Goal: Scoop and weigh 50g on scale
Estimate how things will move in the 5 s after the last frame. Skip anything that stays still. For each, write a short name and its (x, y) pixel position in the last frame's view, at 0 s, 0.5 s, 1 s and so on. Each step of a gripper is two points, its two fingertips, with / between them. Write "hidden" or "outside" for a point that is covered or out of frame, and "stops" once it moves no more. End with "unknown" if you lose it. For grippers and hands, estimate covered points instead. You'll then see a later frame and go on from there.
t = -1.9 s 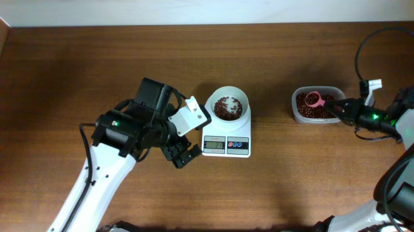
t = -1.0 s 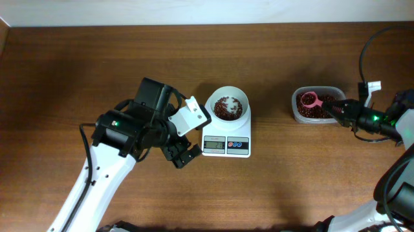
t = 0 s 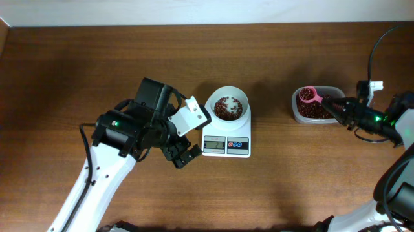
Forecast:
pink measuring scoop: (320, 100) (270, 105) (262, 105) (255, 102) (248, 99) (239, 100) (241, 100) (242, 100) (245, 98) (247, 99) (273, 88)
robot's right gripper: (322, 101)/(322, 101) (275, 105)/(275, 106) (267, 105)/(267, 105) (262, 102)/(262, 102) (256, 98)/(256, 98) (242, 100)/(242, 100) (243, 100)/(243, 100) (248, 97)/(248, 97) (244, 98)/(244, 98) stops

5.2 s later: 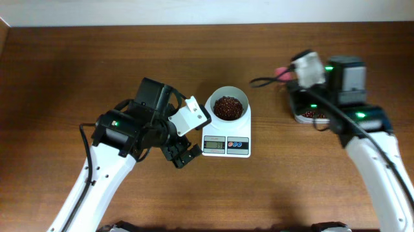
pink measuring scoop: (290, 80) (331, 101) (327, 111) (325, 113) (328, 108) (333, 104) (331, 109) (324, 114) (339, 104) (340, 98) (337, 102)
robot's right gripper: (292, 84)/(292, 84) (334, 104)/(334, 104) (323, 111)/(323, 111) (321, 114)/(322, 114) (321, 114)/(321, 115) (332, 106)/(332, 106) (318, 106)/(318, 106) (321, 116)/(321, 116) (333, 108)/(334, 108) (340, 97)/(340, 97) (333, 106)/(334, 106)

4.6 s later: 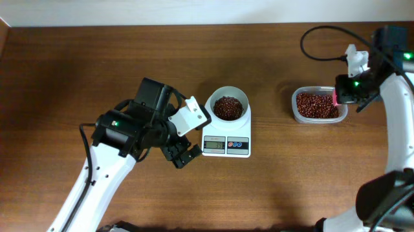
pink measuring scoop: (340, 97) (337, 103) (334, 108) (331, 111) (328, 113) (325, 113) (332, 113) (335, 111) (334, 102) (291, 98) (260, 99)
robot's right gripper: (340, 97)/(340, 97) (333, 107)/(333, 107) (333, 109)/(333, 109) (317, 112)/(317, 112) (324, 115)/(324, 115) (320, 114)/(320, 114) (332, 113)/(333, 113) (335, 109)/(335, 109) (337, 103)/(337, 103) (295, 96)/(295, 96) (249, 103)/(249, 103)

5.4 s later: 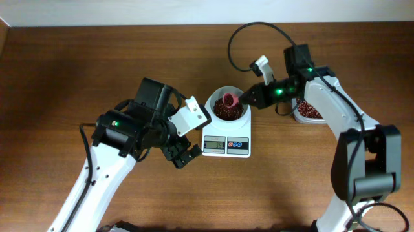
pink measuring scoop: (239, 100) (238, 100) (236, 100) (239, 100) (243, 100) (234, 106) (230, 108) (234, 103) (238, 99) stops
robot's right gripper: (240, 99)/(241, 99) (241, 99)/(241, 99) (238, 99)/(238, 99) (239, 98)/(239, 98) (240, 100)/(240, 100) (234, 105)/(234, 105) (228, 104)/(228, 104) (239, 98)/(240, 98) (235, 99)/(235, 99) (242, 97)/(242, 97) (237, 98)/(237, 98)

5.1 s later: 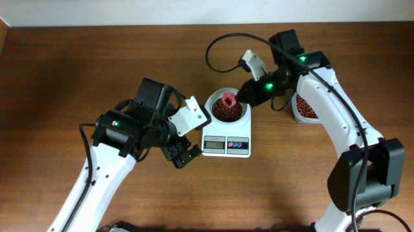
pink measuring scoop: (238, 99) (238, 98) (241, 97) (242, 97) (241, 95) (253, 85) (299, 88) hidden hidden hidden hidden
robot's right gripper: (237, 98)/(237, 98) (237, 98)/(237, 98) (240, 96)/(240, 95) (241, 96)/(241, 96) (243, 95)/(243, 95) (246, 88)/(246, 88) (305, 88)/(305, 88) (352, 88)/(352, 88) (340, 90)/(340, 90) (369, 164)/(370, 164) (316, 169)/(317, 169)

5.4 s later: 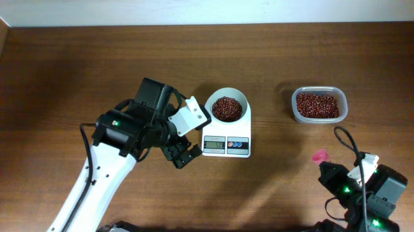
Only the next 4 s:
pink measuring scoop: (325, 164) (320, 166) (316, 167) stops
robot's right gripper: (323, 164)/(323, 164) (315, 151)/(316, 152) (307, 154)/(314, 164) (311, 140)/(327, 165) (310, 141)/(326, 166) (309, 142)/(326, 166) (301, 143)/(323, 164) (304, 136)/(332, 153) (311, 136)/(341, 149)

